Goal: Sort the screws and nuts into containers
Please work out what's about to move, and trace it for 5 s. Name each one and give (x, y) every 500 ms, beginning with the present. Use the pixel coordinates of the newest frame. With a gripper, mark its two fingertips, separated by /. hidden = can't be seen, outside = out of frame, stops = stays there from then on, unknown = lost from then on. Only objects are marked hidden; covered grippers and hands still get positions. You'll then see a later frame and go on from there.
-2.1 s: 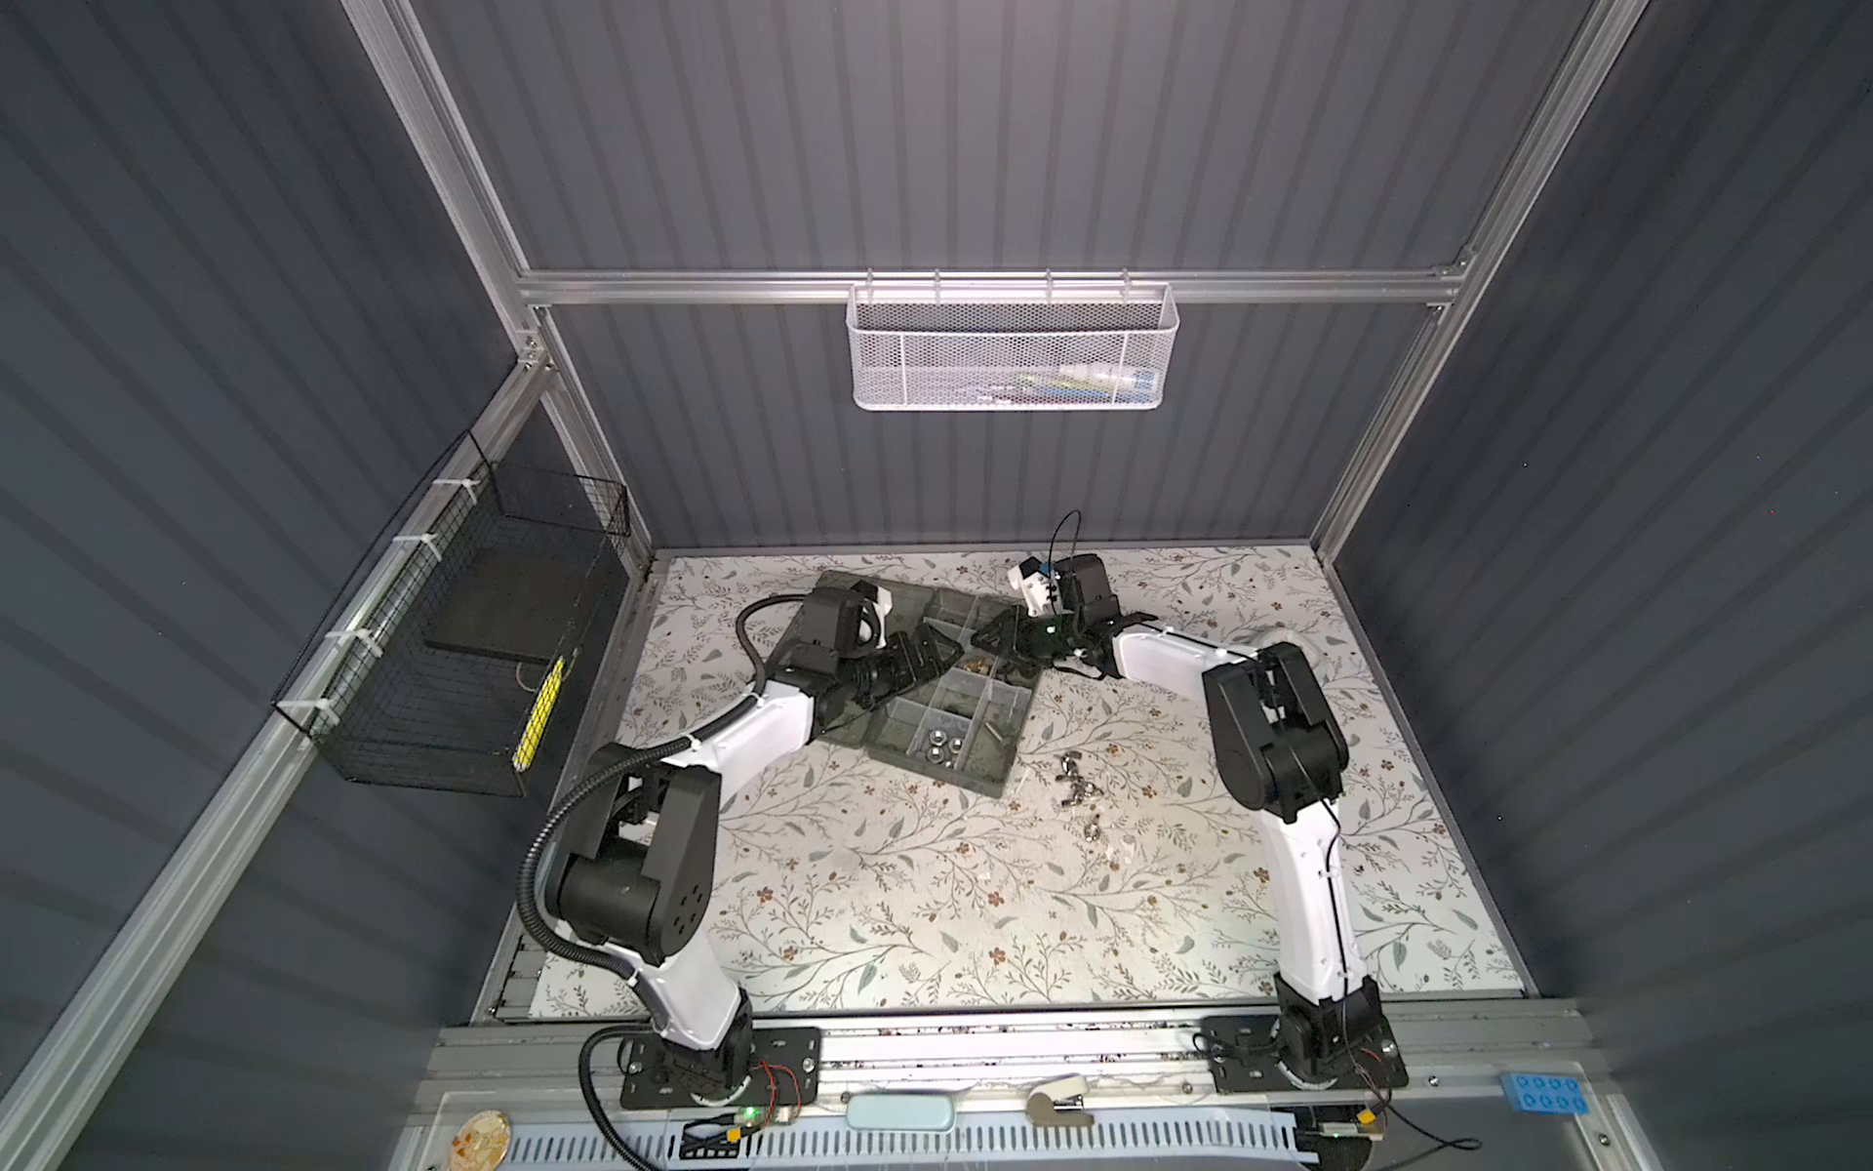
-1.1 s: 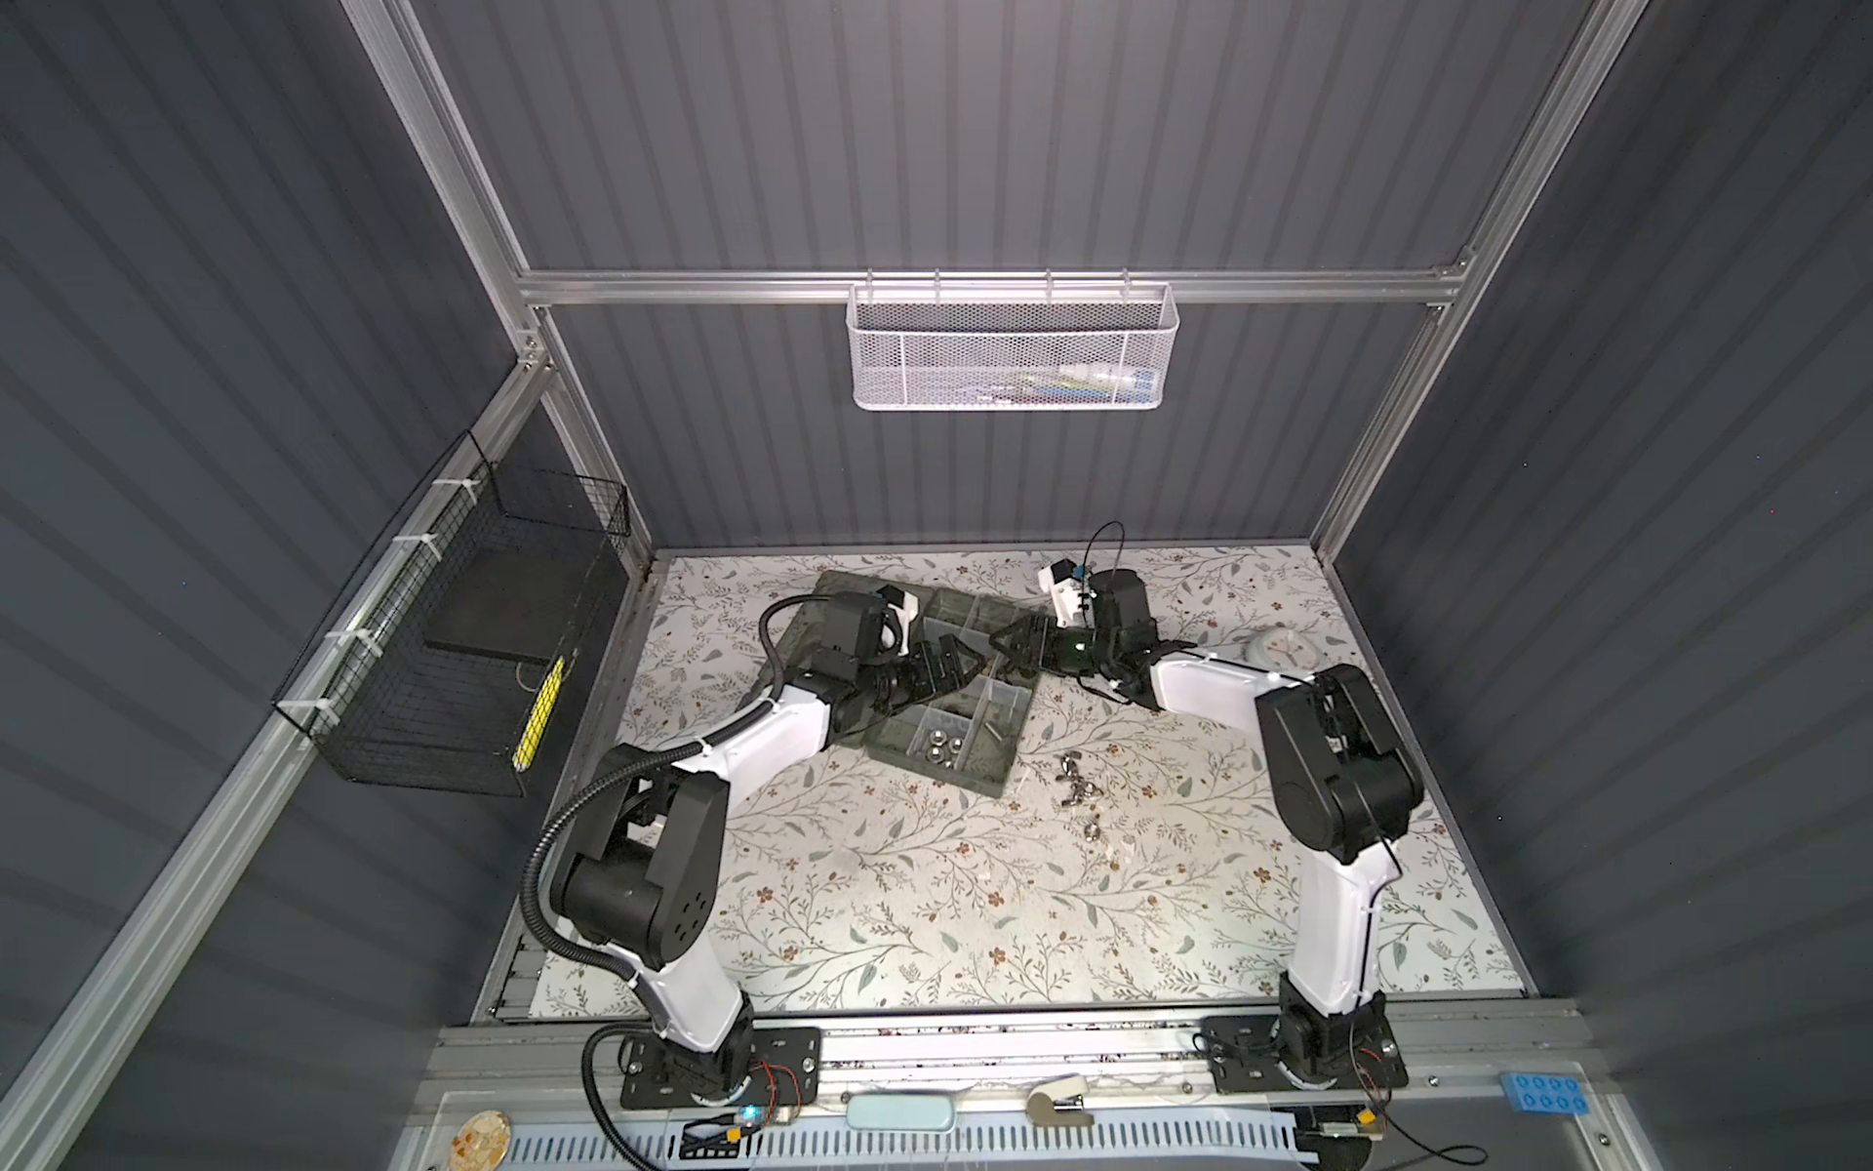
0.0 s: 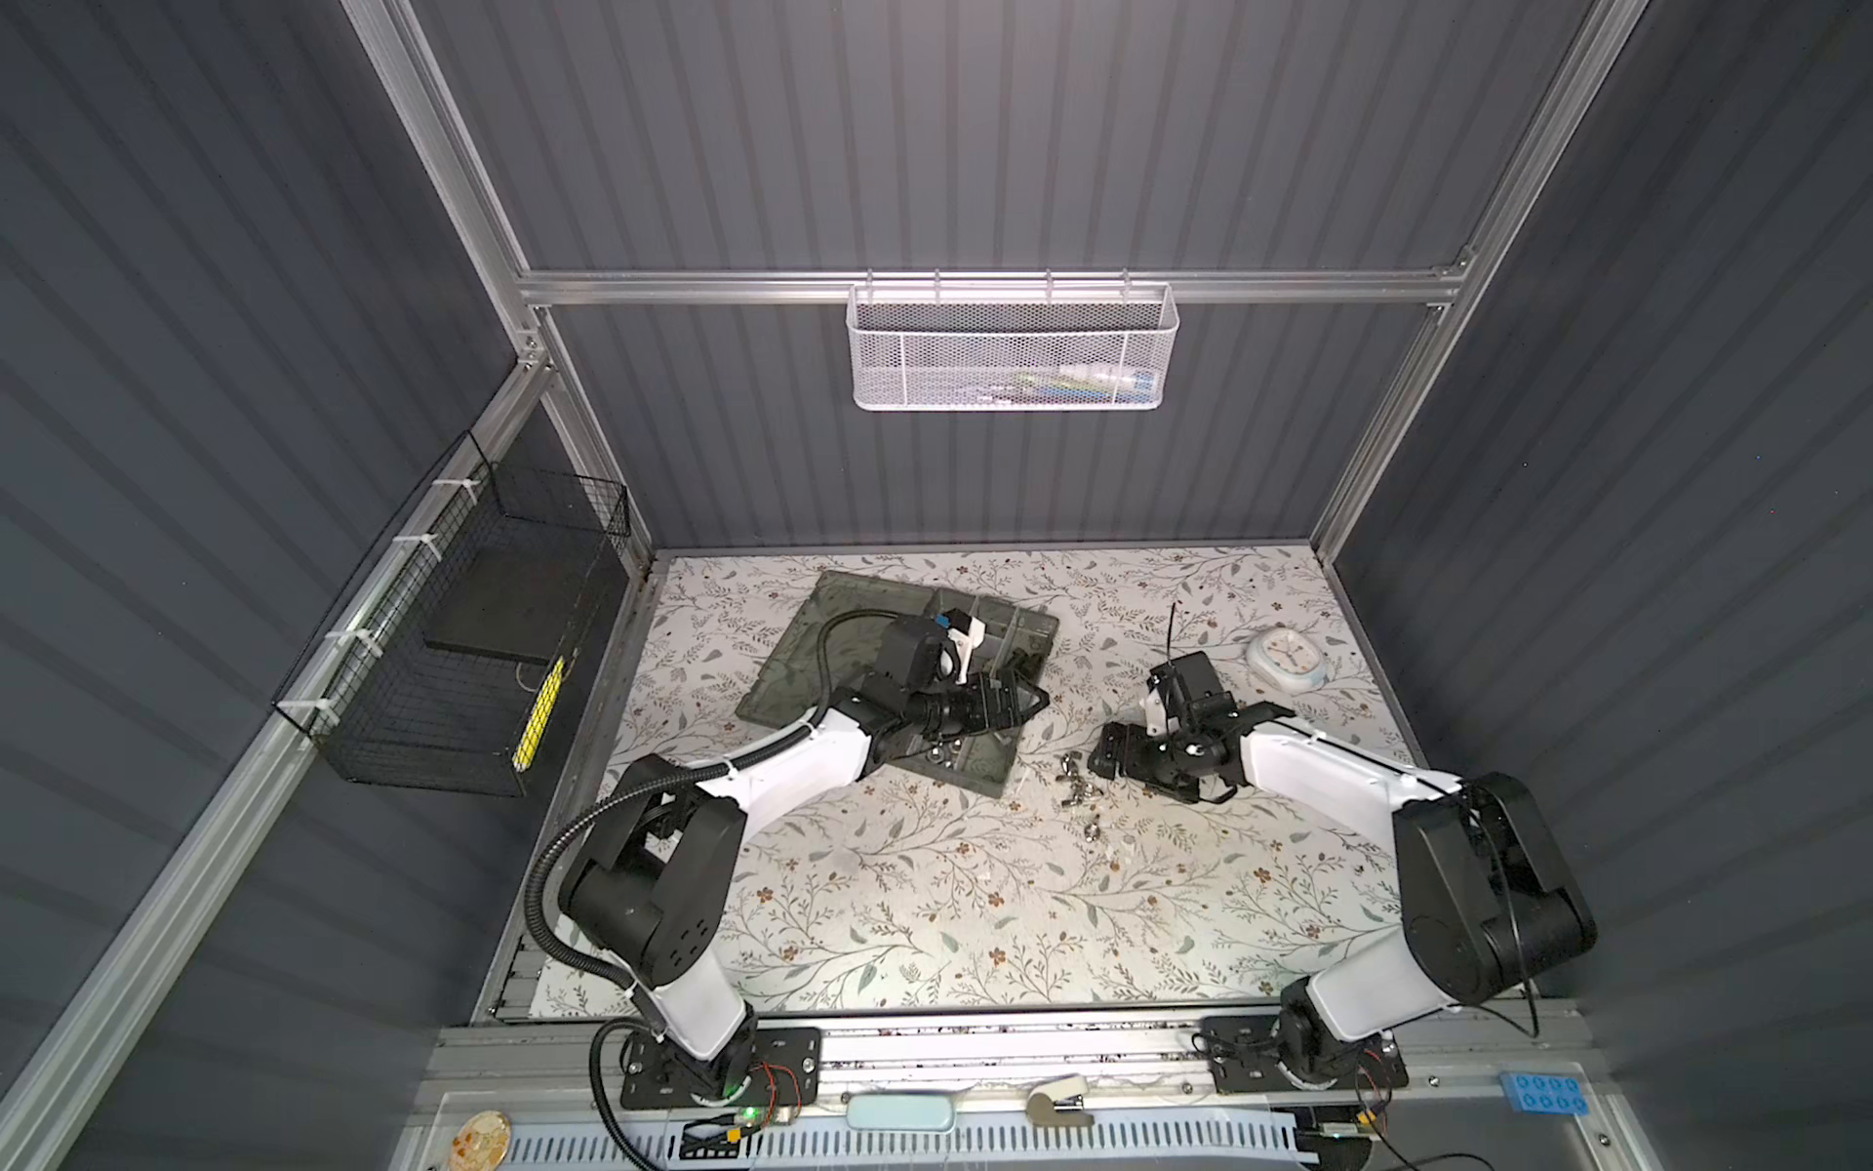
robot's right gripper: (1091, 764)/(1146, 781) (1059, 753)/(1099, 766) (1055, 752)/(1079, 760) (1064, 756)/(1080, 761) (1080, 750)/(1098, 756) (1073, 751)/(1091, 756) (1077, 738)/(1087, 741) (1079, 744)/(1091, 748) (1069, 748)/(1084, 752) (1065, 757)/(1085, 763) (1076, 758)/(1099, 764)

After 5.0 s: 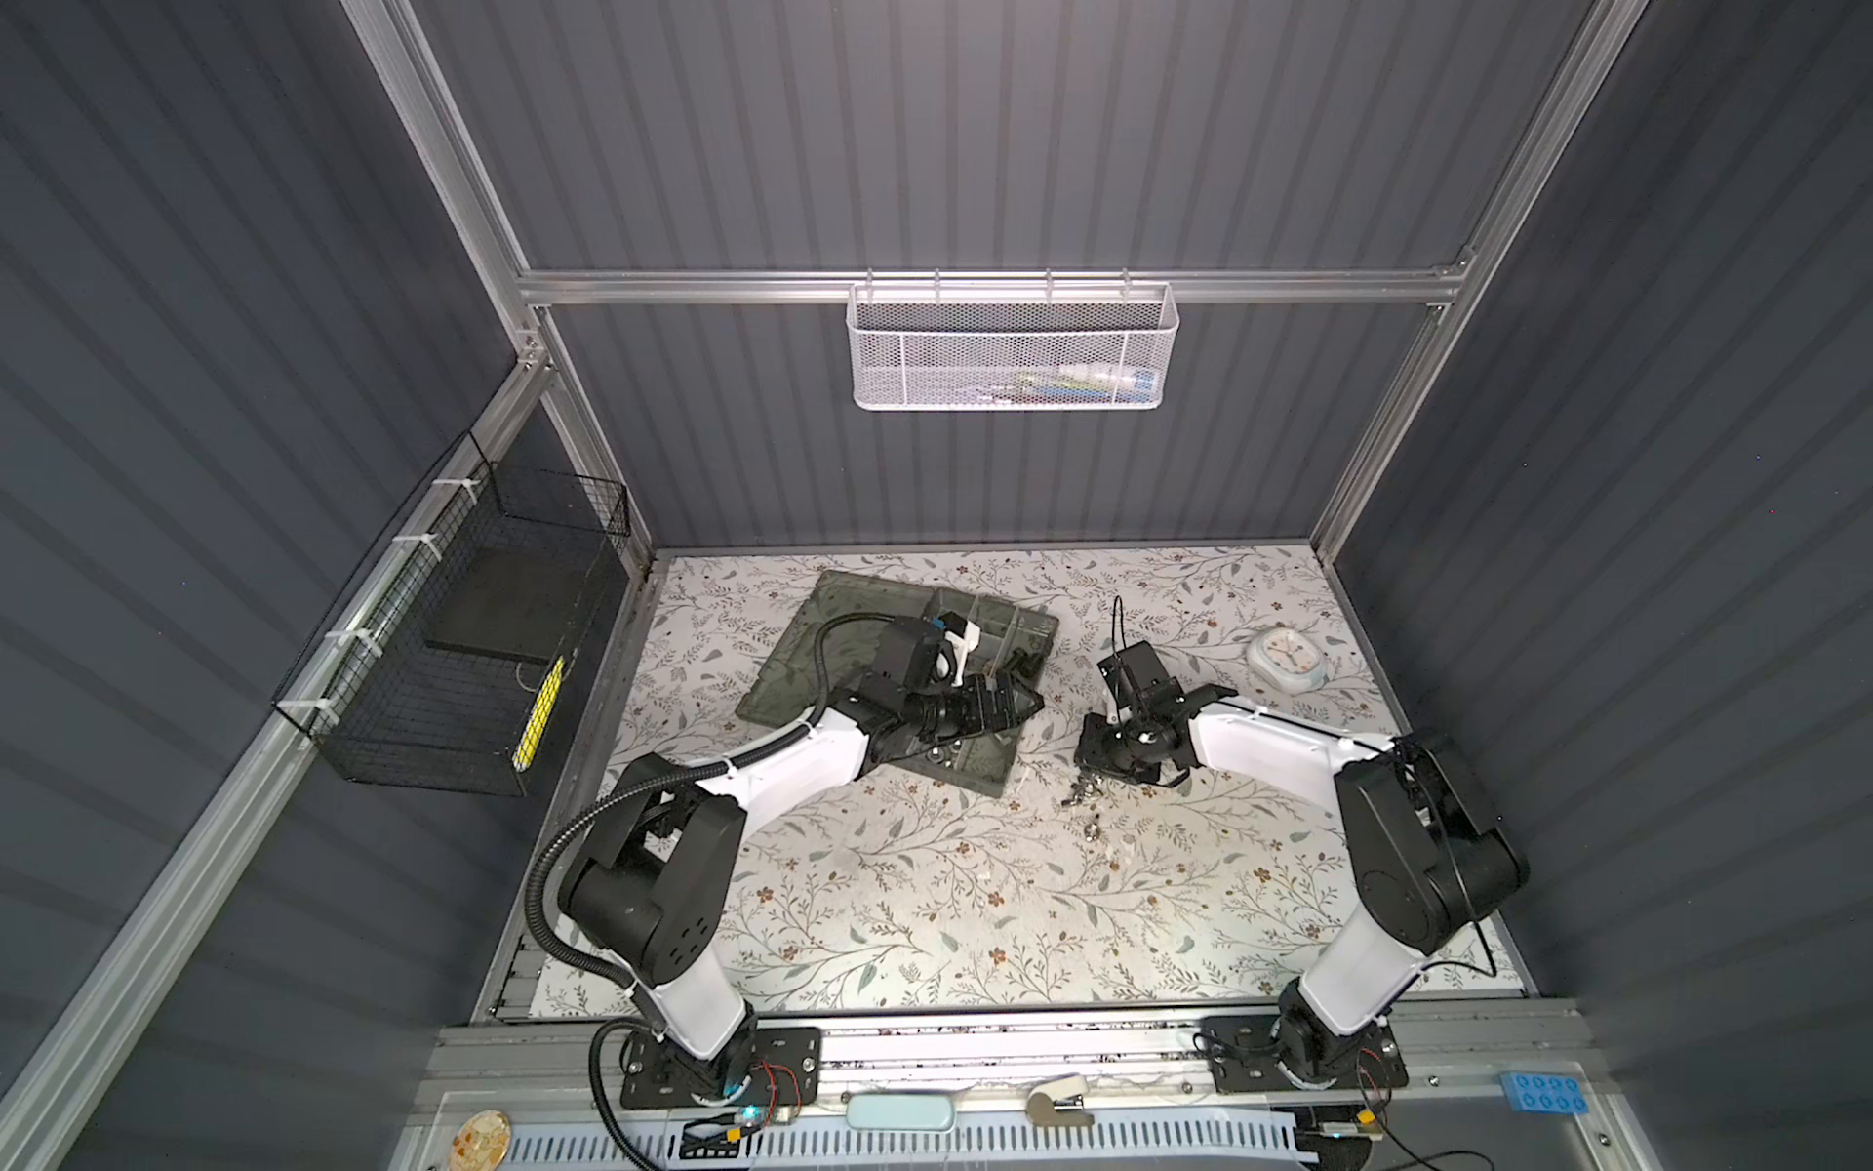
small metal nut: (1080, 767) (1086, 770) (1082, 759) (1079, 748) (1078, 744) (1075, 727) (1047, 645) (1017, 605) (997, 600) (988, 608) (986, 616)
robot's left gripper: (990, 718)/(1042, 704) (991, 718)/(1042, 704) (991, 718)/(1042, 704) (991, 718)/(1042, 704) (991, 718)/(1042, 704) (987, 718)/(1040, 706) (967, 695)/(1022, 685) (939, 682)/(994, 667) stops
robot's right gripper: (1076, 758)/(1099, 764) (1085, 762)/(1110, 769) (1081, 752)/(1097, 757) (1086, 745)/(1089, 746) (1083, 738)/(1086, 739) (1084, 728)/(1087, 729) (1061, 641)/(1063, 642) (1016, 598)/(1018, 599) (1000, 605)/(1001, 607) (988, 610)/(990, 611) (989, 617)/(991, 618)

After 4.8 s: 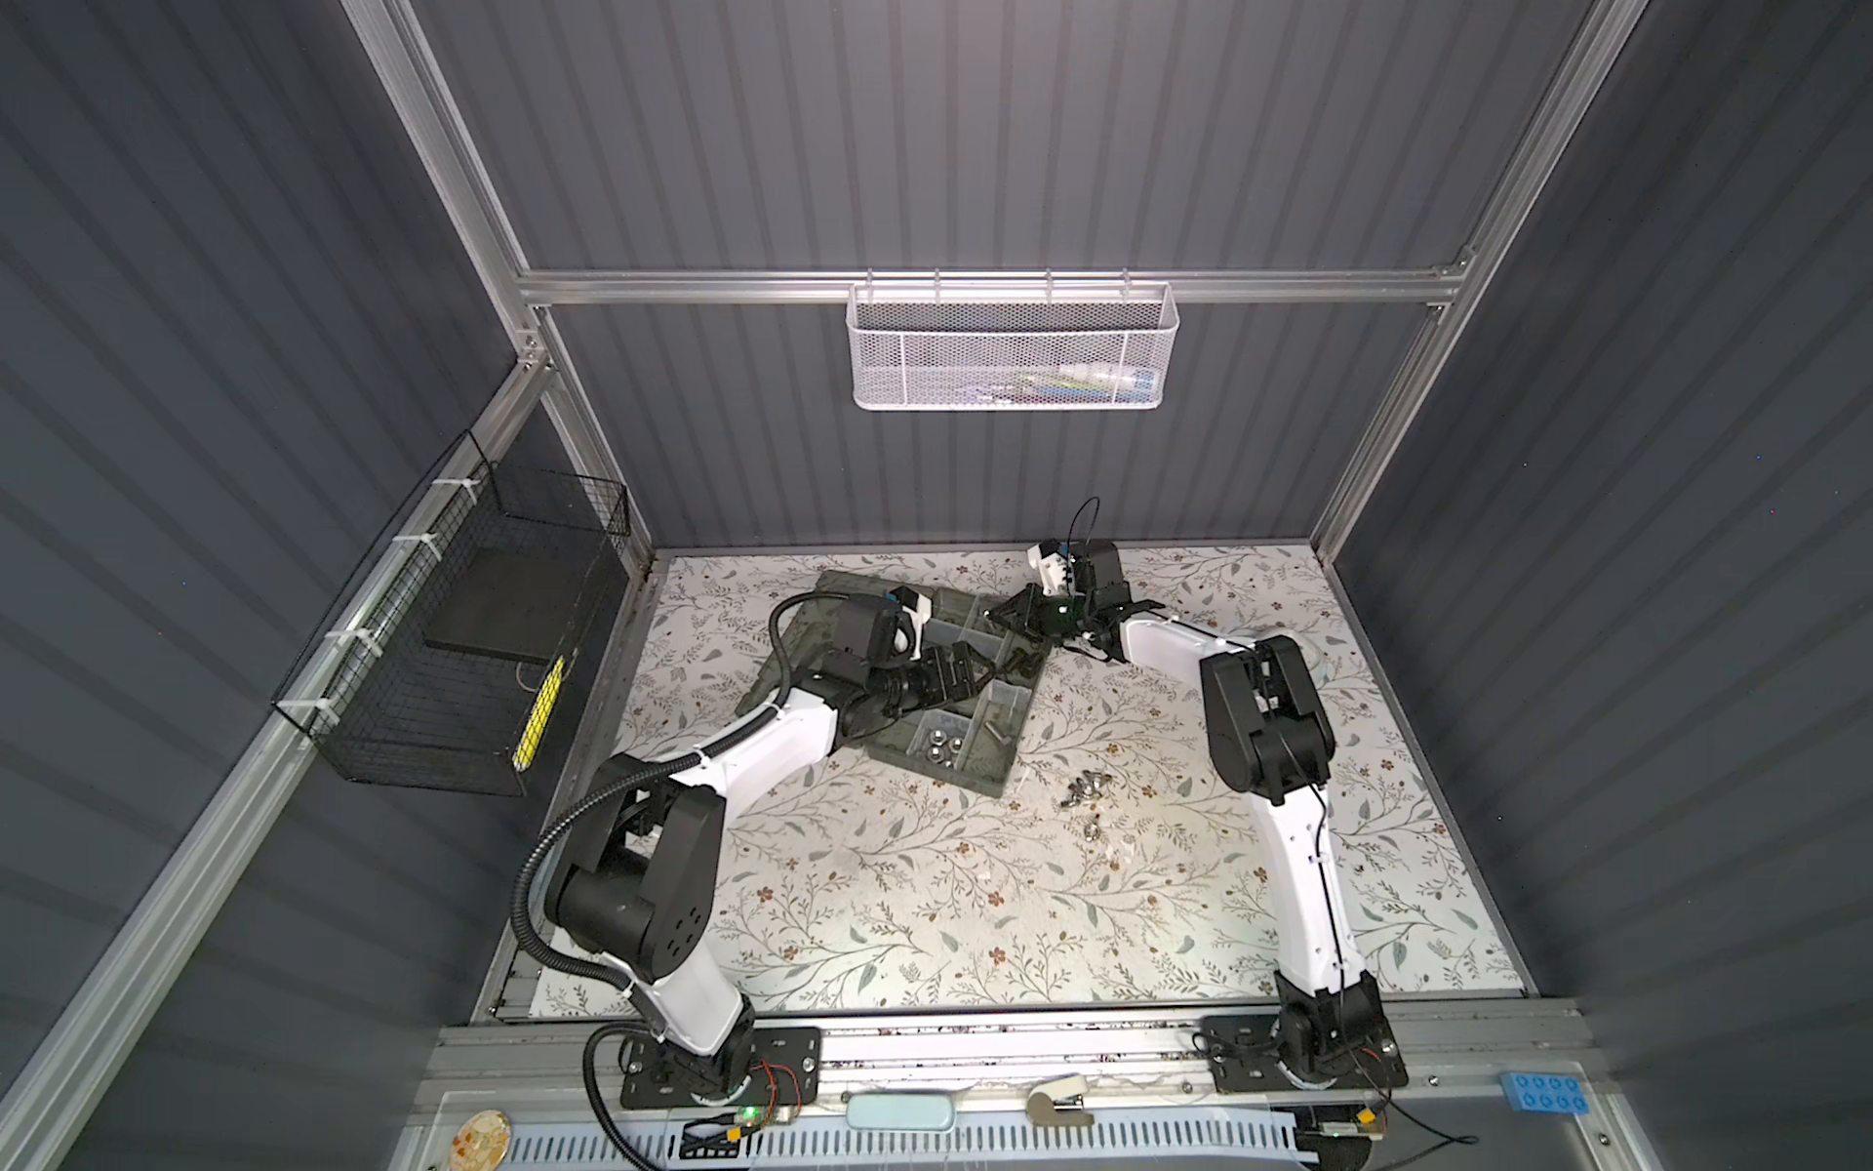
robot's left gripper: (941, 686)/(995, 670) (941, 686)/(995, 670) (942, 687)/(995, 671) (941, 687)/(995, 671) (929, 685)/(986, 669) (928, 675)/(985, 657) (981, 703)/(1042, 687) (998, 751)/(1058, 733) stops
robot's right gripper: (989, 617)/(991, 618) (988, 616)/(991, 618) (986, 614)/(992, 618) (987, 611)/(998, 618) (1044, 609)/(1065, 625) (1076, 638)/(1120, 661) (1094, 748)/(1151, 770) (1097, 813)/(1140, 820) (1087, 810)/(1115, 815) (1088, 812)/(1106, 815) (1086, 820)/(1098, 821)

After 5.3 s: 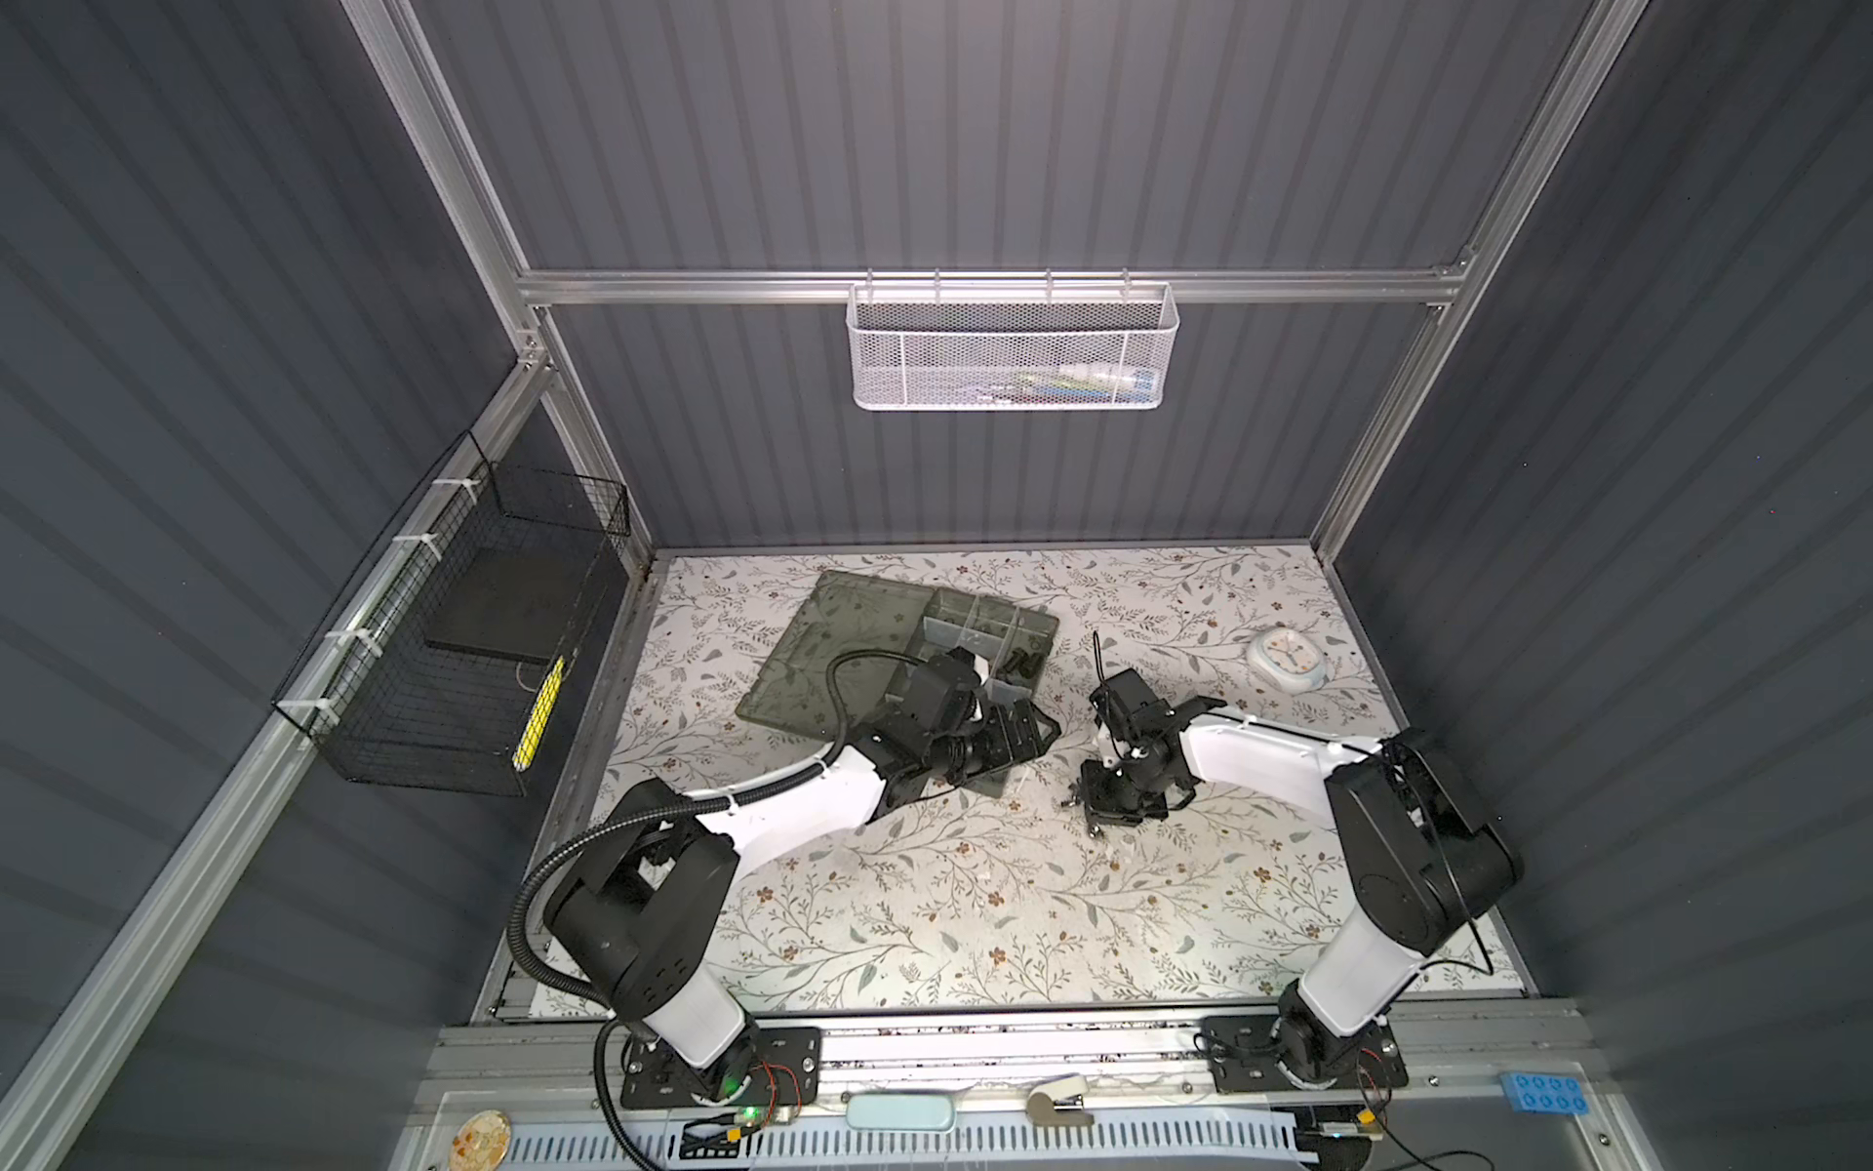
small metal nut: (1092, 823) (1095, 817) (1087, 747) (1053, 659) (1021, 600) (995, 594) (987, 611) stops
robot's left gripper: (1002, 753)/(1059, 731) (1003, 753)/(1059, 731) (1000, 739)/(1057, 717) (962, 697)/(1015, 669) (937, 672)/(986, 641) (924, 680)/(970, 646) (927, 683)/(972, 649) (925, 681)/(970, 647) (928, 684)/(975, 652) (978, 711)/(1028, 684) (994, 760)/(1046, 735)
robot's right gripper: (1089, 819)/(1095, 820) (1097, 810)/(1100, 810) (1089, 741)/(1092, 742) (1060, 649)/(1062, 651) (1021, 589)/(1022, 592) (991, 594)/(992, 596) (985, 611)/(990, 616) (986, 603)/(996, 613) (1007, 578)/(1023, 593) (1059, 637)/(1097, 658) (1091, 745)/(1148, 767)

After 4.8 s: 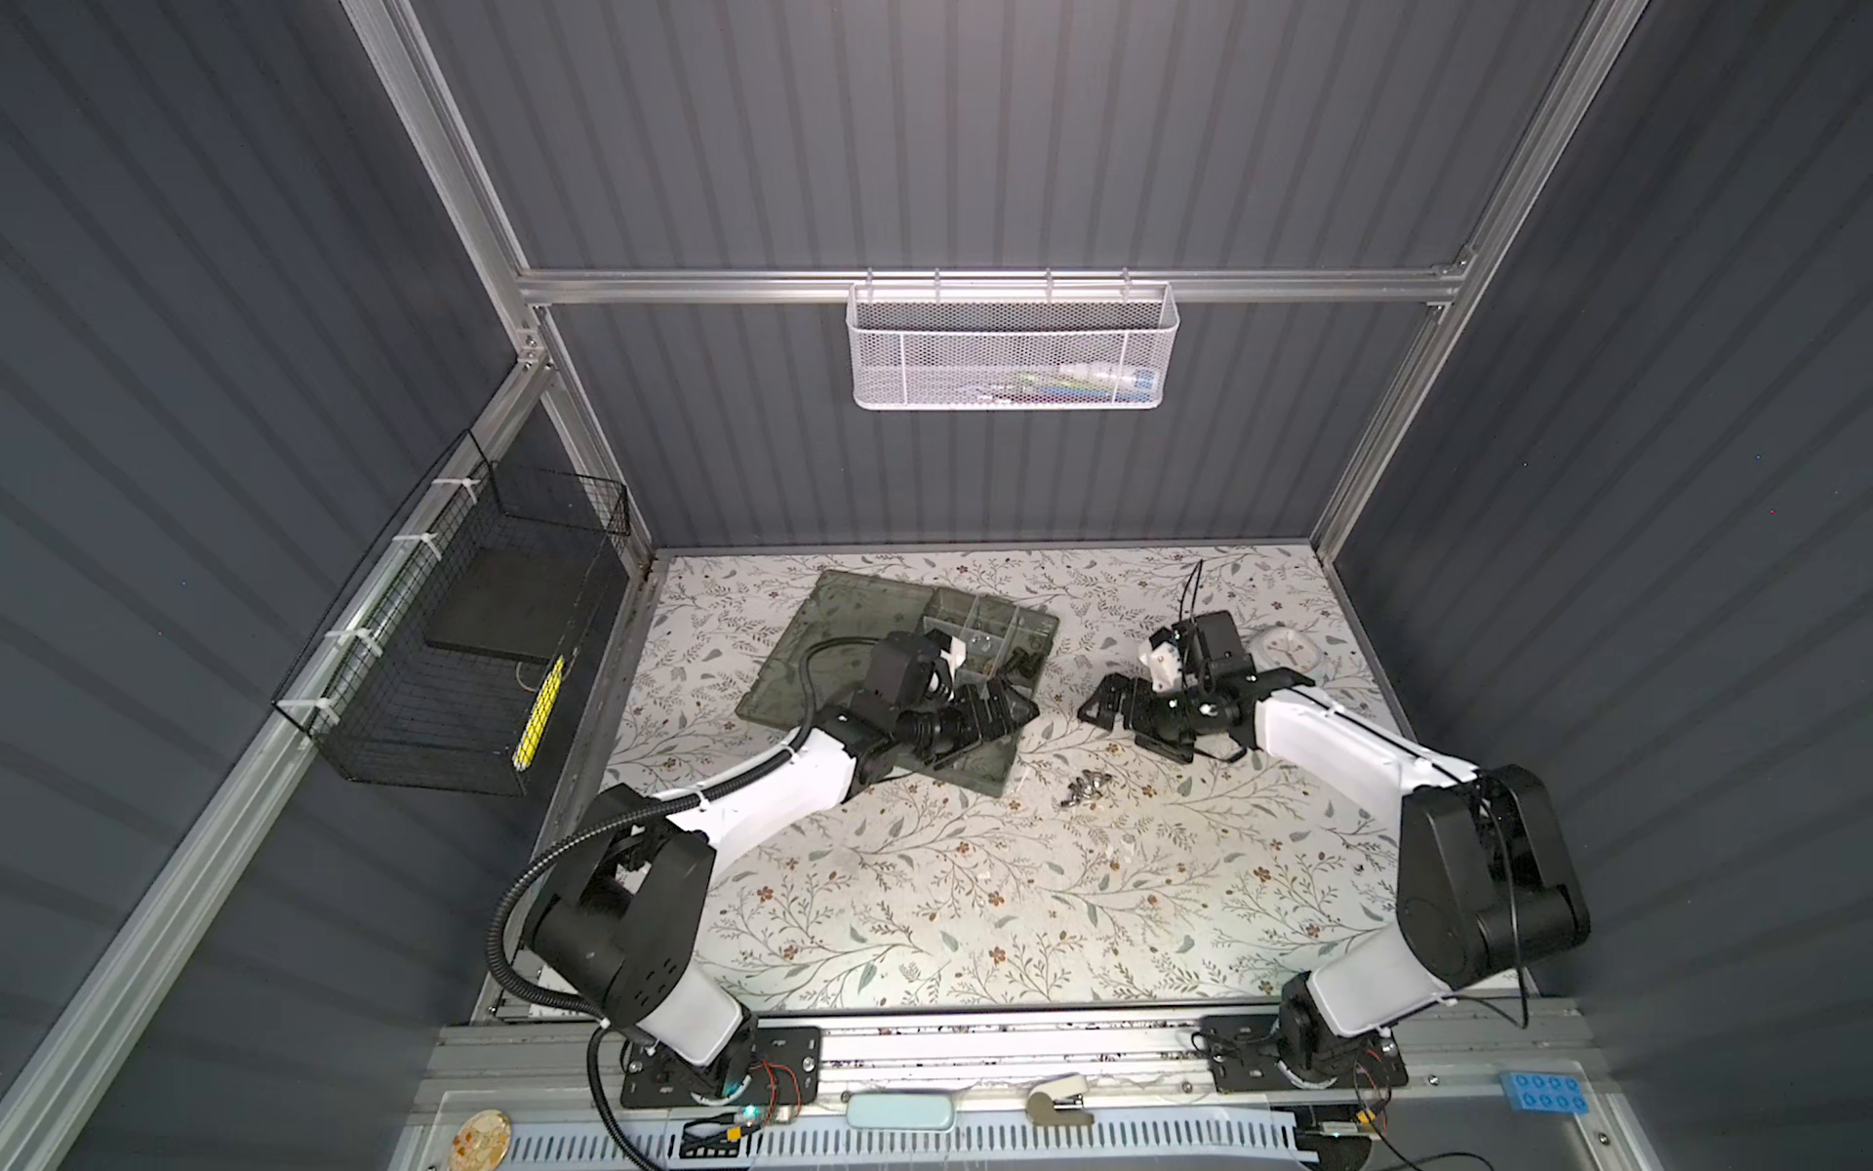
small metal nut: (1080, 787) (1080, 787) (1080, 787) (1080, 787) (1080, 787) (1077, 796) (1074, 796) (1081, 762) (1085, 714) (1070, 658) (1045, 605)
robot's left gripper: (986, 738)/(1037, 713) (1016, 775)/(1068, 752) (1015, 787)/(1066, 762) (1011, 784)/(1063, 759) (1012, 783)/(1063, 758) (1009, 785)/(1061, 760) (1009, 785)/(1061, 760) (1007, 786)/(1059, 760) (1008, 774)/(1062, 750) (972, 731)/(1023, 702) (953, 700)/(1000, 667)
robot's right gripper: (1080, 714)/(1134, 739) (1100, 781)/(1149, 795) (1094, 799)/(1124, 805) (1087, 795)/(1105, 798) (1088, 800)/(1097, 802) (1083, 801)/(1087, 802) (1081, 799)/(1084, 799) (1079, 762)/(1081, 763) (1088, 713)/(1089, 715) (1077, 662)/(1077, 664) (1043, 607)/(1043, 609)

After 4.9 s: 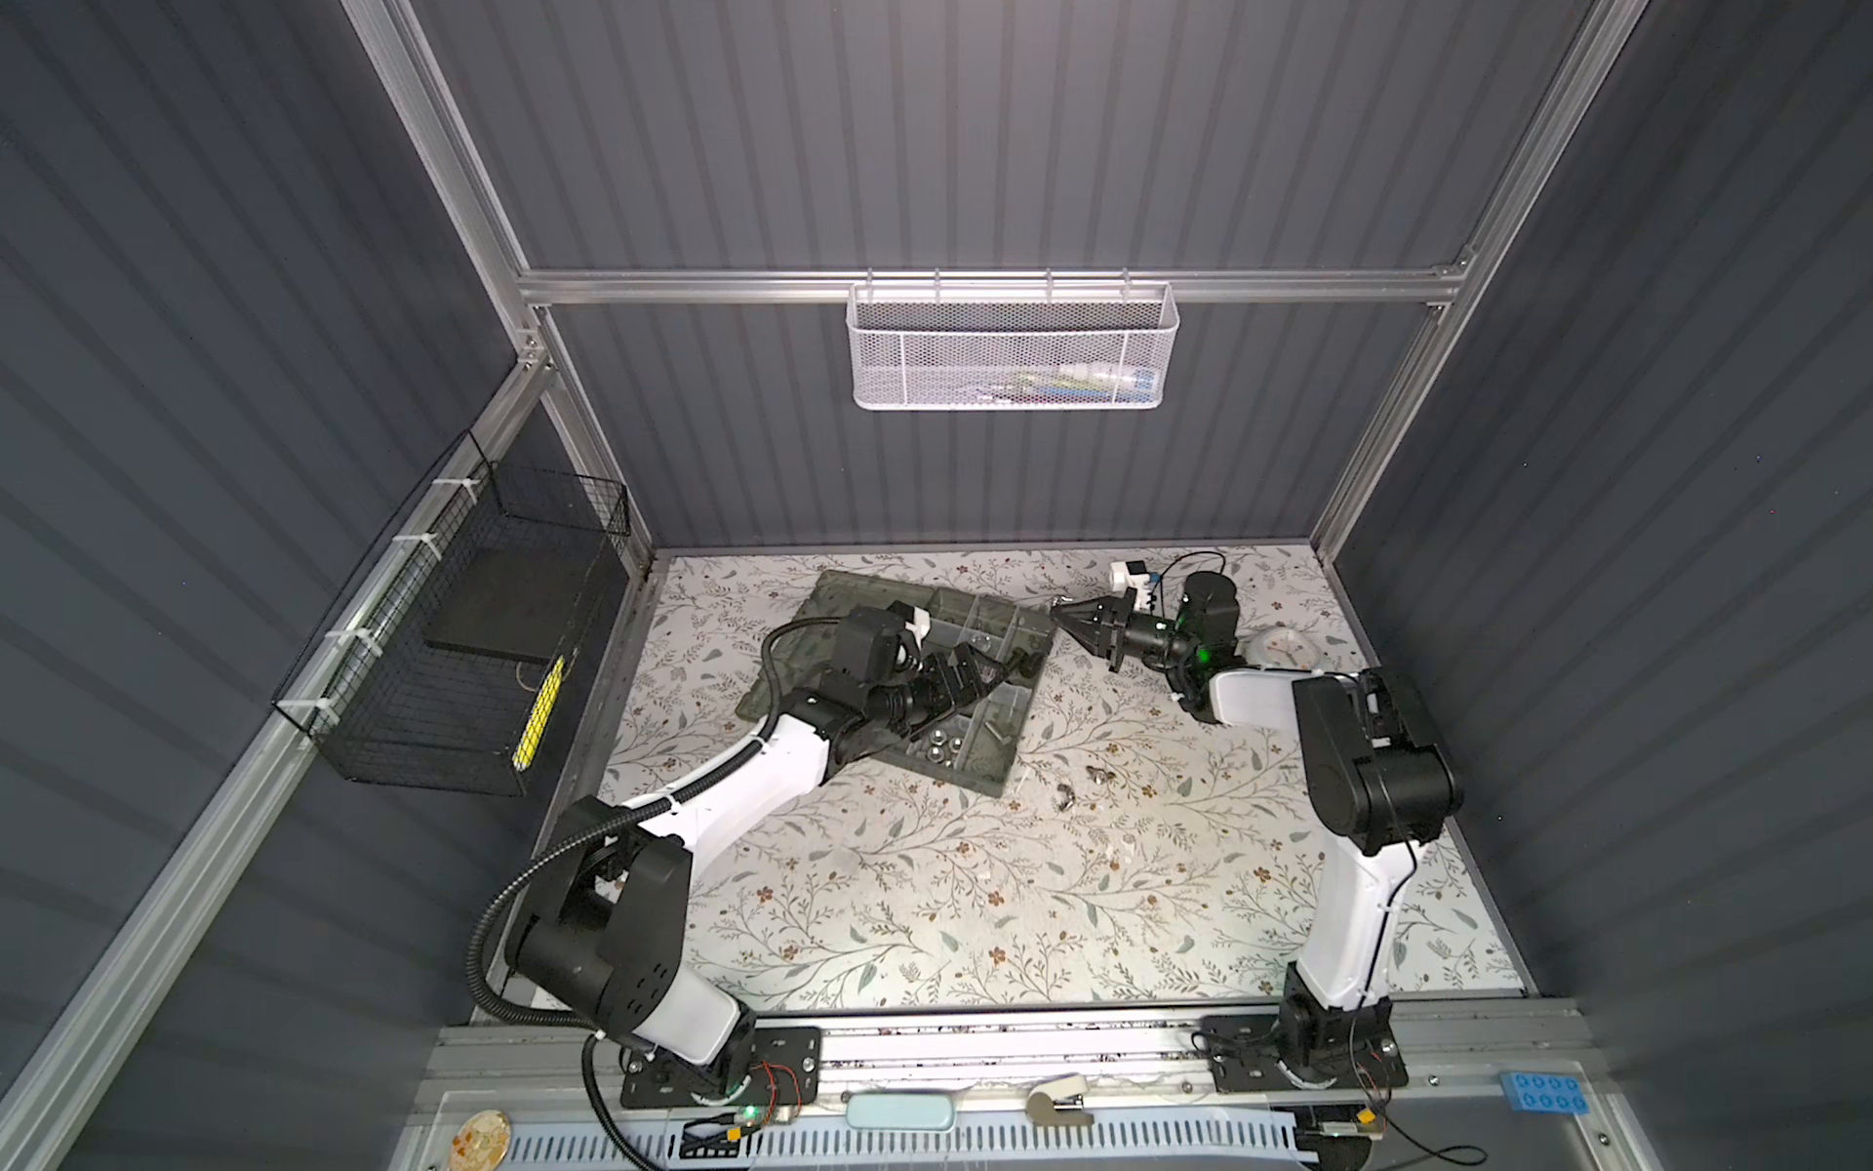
small metal nut: (1051, 609) (1007, 583) (990, 597) (984, 602) stops
robot's left gripper: (956, 703)/(1003, 671) (936, 671)/(978, 634) (941, 673)/(981, 636) (942, 670)/(982, 634) (943, 666)/(983, 630) (941, 674)/(981, 638) (940, 670)/(981, 634) (932, 668)/(974, 632) (928, 680)/(971, 645) (967, 725)/(1016, 697) (986, 764)/(1036, 739)
robot's right gripper: (1050, 614)/(1050, 616) (1006, 585)/(1006, 587) (985, 608)/(985, 610) (984, 609)/(985, 611) (984, 609)/(985, 612) (984, 608)/(986, 614) (983, 607)/(986, 616) (988, 600)/(993, 614) (1011, 578)/(1026, 604) (1053, 646)/(1095, 676) (1072, 753)/(1129, 771)

